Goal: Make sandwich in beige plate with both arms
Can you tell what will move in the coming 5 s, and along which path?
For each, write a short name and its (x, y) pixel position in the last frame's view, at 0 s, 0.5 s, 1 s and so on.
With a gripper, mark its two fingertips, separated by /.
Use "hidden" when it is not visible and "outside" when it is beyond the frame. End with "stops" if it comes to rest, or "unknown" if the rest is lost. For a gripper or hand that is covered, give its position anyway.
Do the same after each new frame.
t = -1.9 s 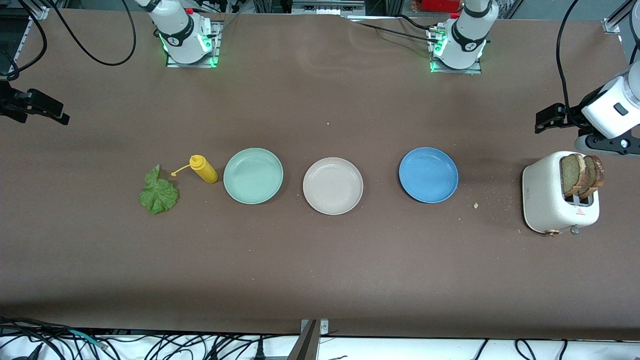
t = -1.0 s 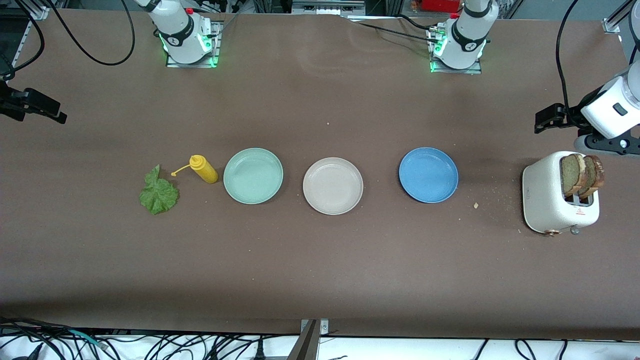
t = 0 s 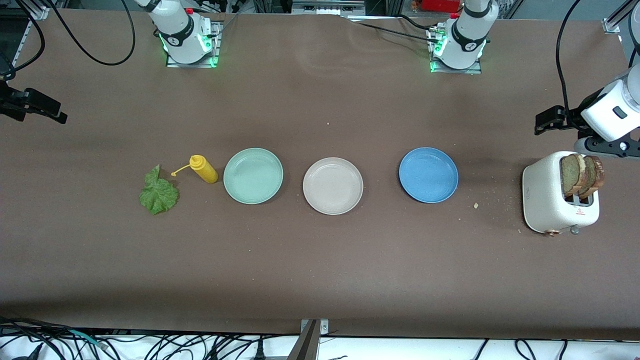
slice of bread: (573, 176) (573, 176) (573, 176) (573, 176) (573, 176) (573, 176) (574, 175) (567, 172) (537, 164) (476, 164) (410, 161)
robot's left gripper: (538, 131)/(577, 136) (554, 150)/(592, 151) (563, 169)/(598, 172) (560, 175)/(592, 177) (554, 172)/(584, 174) (563, 172)/(576, 172) (571, 171)/(576, 172) (587, 168)/(590, 168) (572, 154)/(575, 155) (485, 160)/(487, 161) (418, 159)/(419, 160)

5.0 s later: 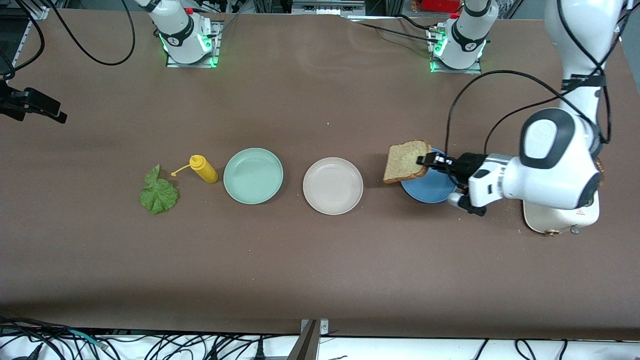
slice of bread: (407, 161) (364, 167) (341, 170) (331, 176) (331, 177) (338, 181) stops
robot's left gripper: (415, 159)/(417, 160) (368, 164)/(370, 165) (347, 169)/(349, 169) (336, 174)/(338, 174) (336, 176)/(339, 176) (343, 183)/(361, 184) (386, 206)/(407, 206) (438, 209)/(463, 210) (482, 199)/(513, 203) (503, 184)/(536, 189) (532, 165)/(568, 170)

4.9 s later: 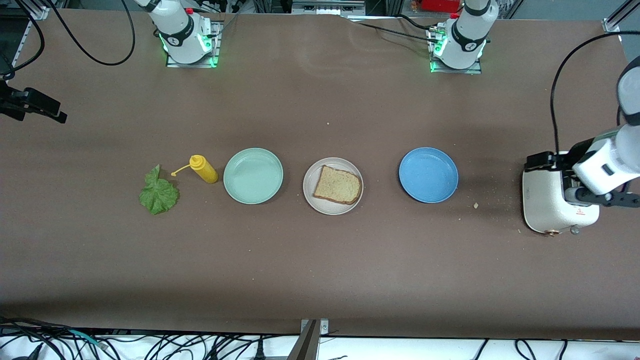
robot's left gripper: (527, 167)/(563, 172) (546, 158)/(584, 162) stops
robot's right gripper: (25, 117)/(63, 119) (47, 129)/(82, 128) (77, 147)/(103, 132) (106, 154)/(124, 132) (142, 167)/(147, 141) (172, 176)/(173, 149) (199, 179)/(199, 153) (211, 180)/(210, 153) (213, 178)/(213, 164) (212, 172)/(212, 168) (212, 175)/(212, 173)

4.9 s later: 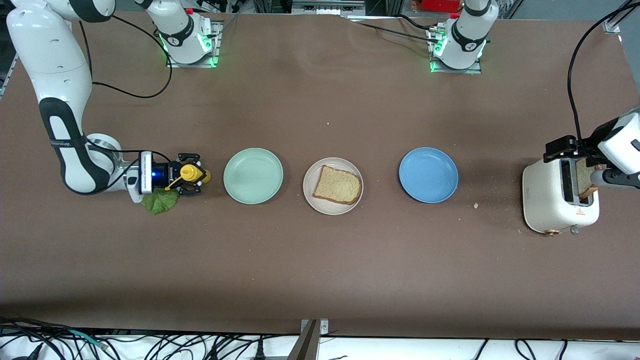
yellow mustard bottle: (195, 174) (209, 183) (226, 190) (250, 183) (256, 170) (263, 164) (270, 159) (273, 157) (247, 183) (224, 186) (214, 179)
robot's right gripper: (212, 174)/(212, 171) (220, 187)/(220, 186) (238, 189)/(238, 188) (256, 181)/(256, 179) (266, 173)/(266, 172) (286, 160)/(286, 159) (282, 164)/(282, 163) (280, 166)/(281, 165) (247, 183)/(248, 182) (232, 184)/(232, 182) (222, 178)/(222, 177)

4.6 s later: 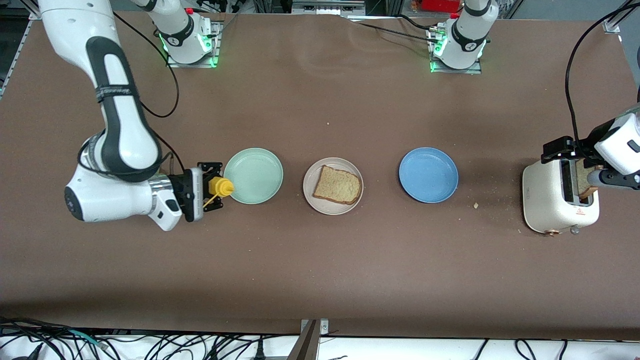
yellow mustard bottle: (220, 186) (213, 178) (206, 170) (201, 165) stops
robot's right gripper: (230, 184)/(230, 182) (220, 176)/(220, 175) (214, 163)/(214, 162) (218, 161)/(218, 160) (211, 171)/(207, 154) (174, 176)/(167, 149) (136, 184)/(139, 157) (120, 201)/(137, 180) (136, 200)/(157, 185) (148, 197)/(163, 186) (156, 191)/(160, 188)

